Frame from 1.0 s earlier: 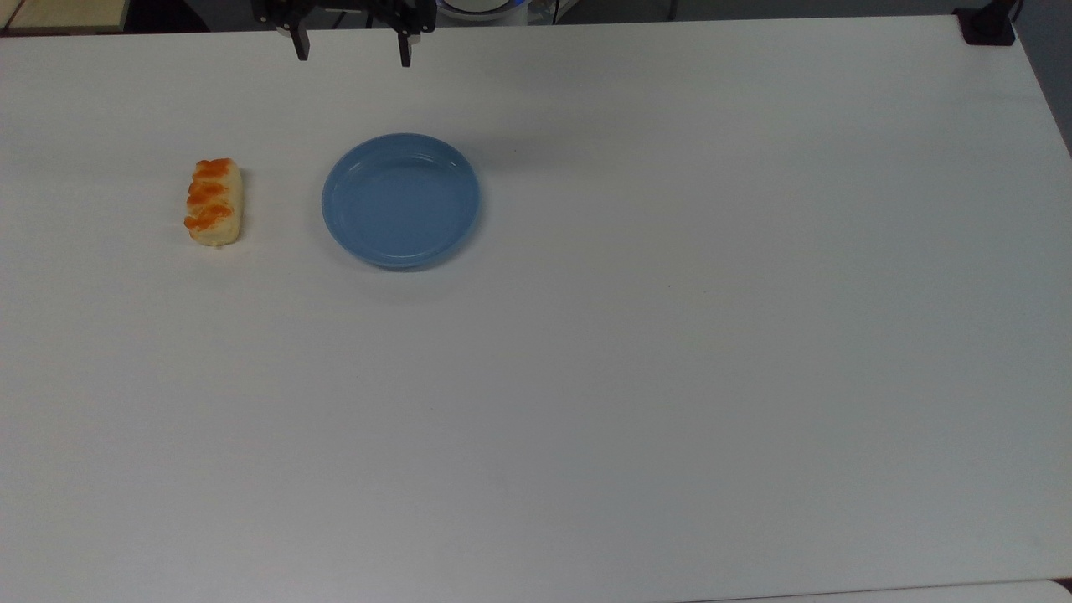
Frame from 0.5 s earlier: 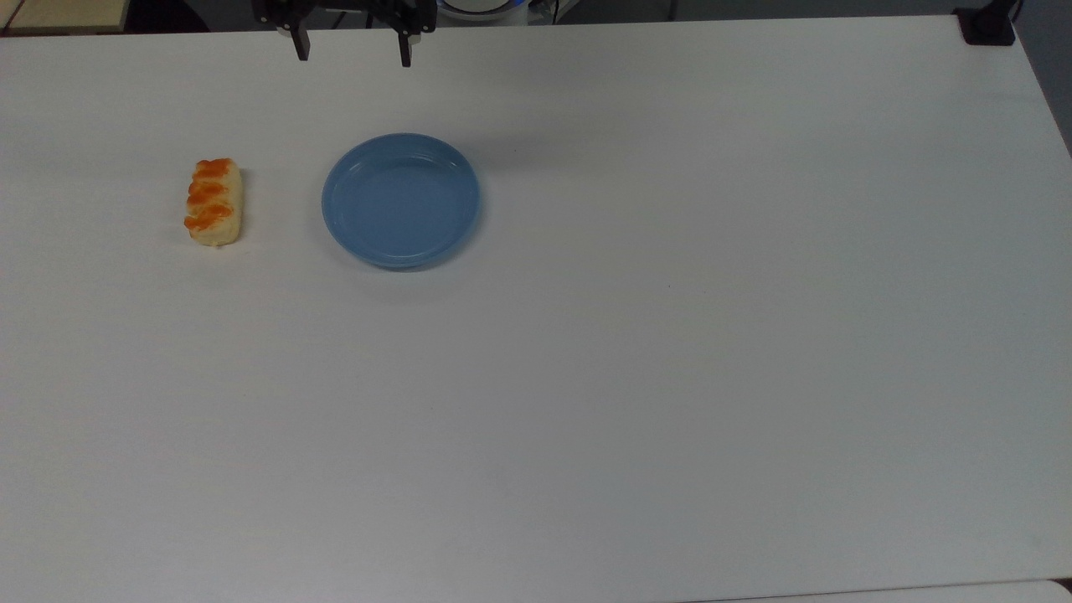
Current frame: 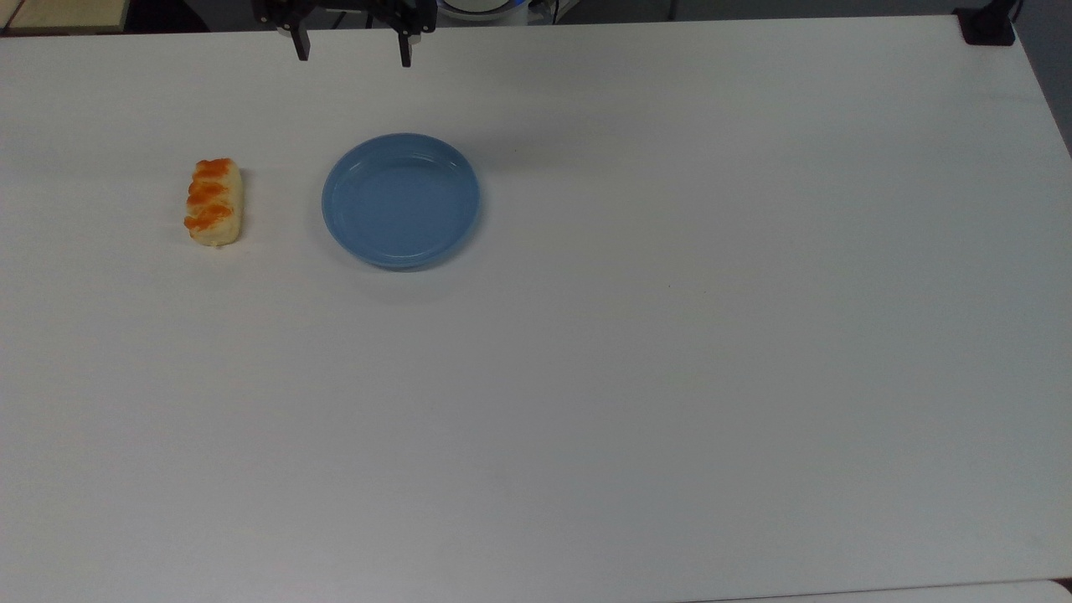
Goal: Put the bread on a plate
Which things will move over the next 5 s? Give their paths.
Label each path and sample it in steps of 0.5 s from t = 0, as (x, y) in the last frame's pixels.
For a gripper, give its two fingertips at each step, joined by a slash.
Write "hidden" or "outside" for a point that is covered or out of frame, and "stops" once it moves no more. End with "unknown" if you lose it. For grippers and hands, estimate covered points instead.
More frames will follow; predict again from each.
toasted bread roll: (213, 203) (213, 203) (213, 203) (213, 203) (213, 203) (213, 203) (209, 203) (211, 204) (242, 187) (324, 195) (410, 202)
black two-finger gripper: (303, 59)/(405, 65) (279, 55)/(382, 62) (227, 56)/(327, 60) (176, 98)/(271, 102) (166, 158)/(252, 161) (164, 195)/(244, 195) (178, 206)/(236, 208) (186, 207)/(238, 211) (217, 189)/(272, 192) (298, 198)/(353, 200) (386, 207)/(439, 204)

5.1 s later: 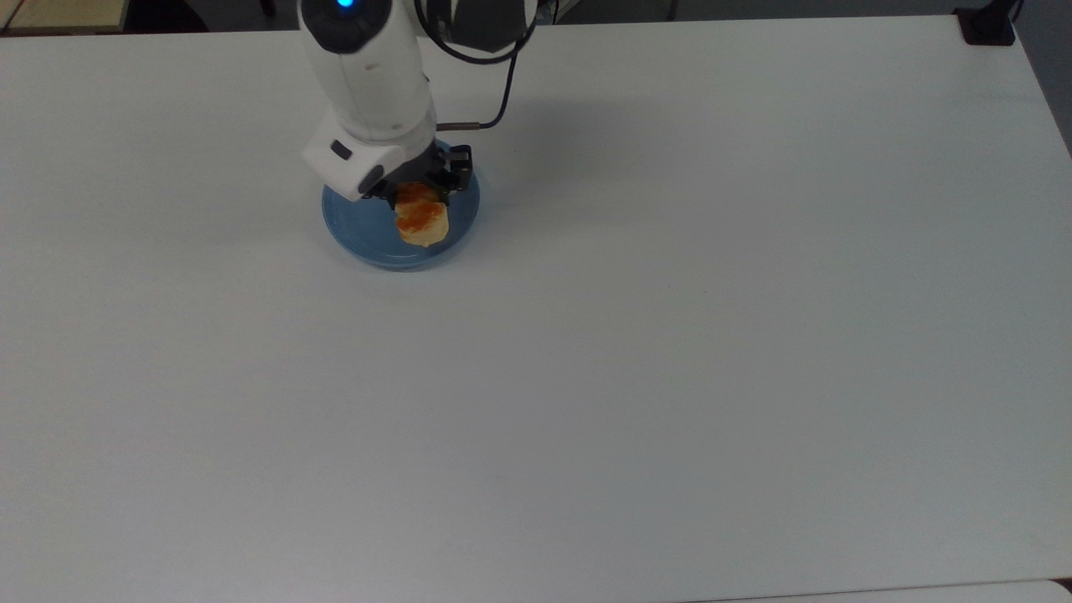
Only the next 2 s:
black two-finger gripper: (395, 208)/(447, 204) (387, 201)/(451, 199) (355, 185)/(438, 187) (314, 82)/(413, 85) (306, 54)/(407, 59)

